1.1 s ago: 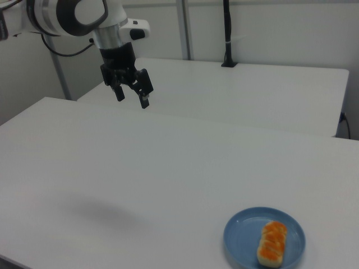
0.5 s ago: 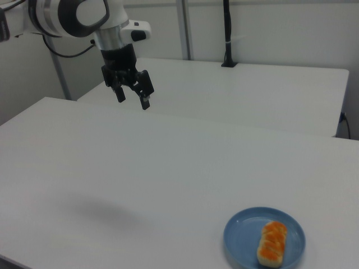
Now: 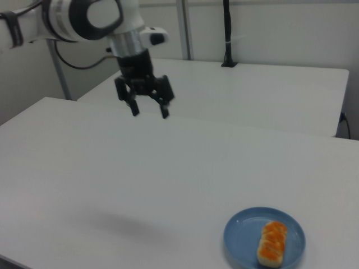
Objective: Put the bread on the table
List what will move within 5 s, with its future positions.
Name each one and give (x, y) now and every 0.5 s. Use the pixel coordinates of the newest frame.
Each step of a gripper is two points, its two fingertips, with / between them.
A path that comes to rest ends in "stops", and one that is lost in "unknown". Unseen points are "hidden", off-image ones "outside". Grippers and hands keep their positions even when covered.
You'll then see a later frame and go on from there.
golden bread roll: (272, 244) (272, 244) (272, 244) (272, 244) (272, 244) (271, 223) (271, 200) (270, 177) stops
gripper: (166, 117)/(139, 115) (222, 147)/(190, 146) (273, 205)/(240, 199) (283, 235)/(251, 227) (283, 246)/(266, 240) (289, 220)/(276, 214) (297, 176)/(285, 171) (277, 173)/(267, 168) (283, 176)/(258, 167) (284, 159)/(260, 147) (229, 133)/(208, 118)

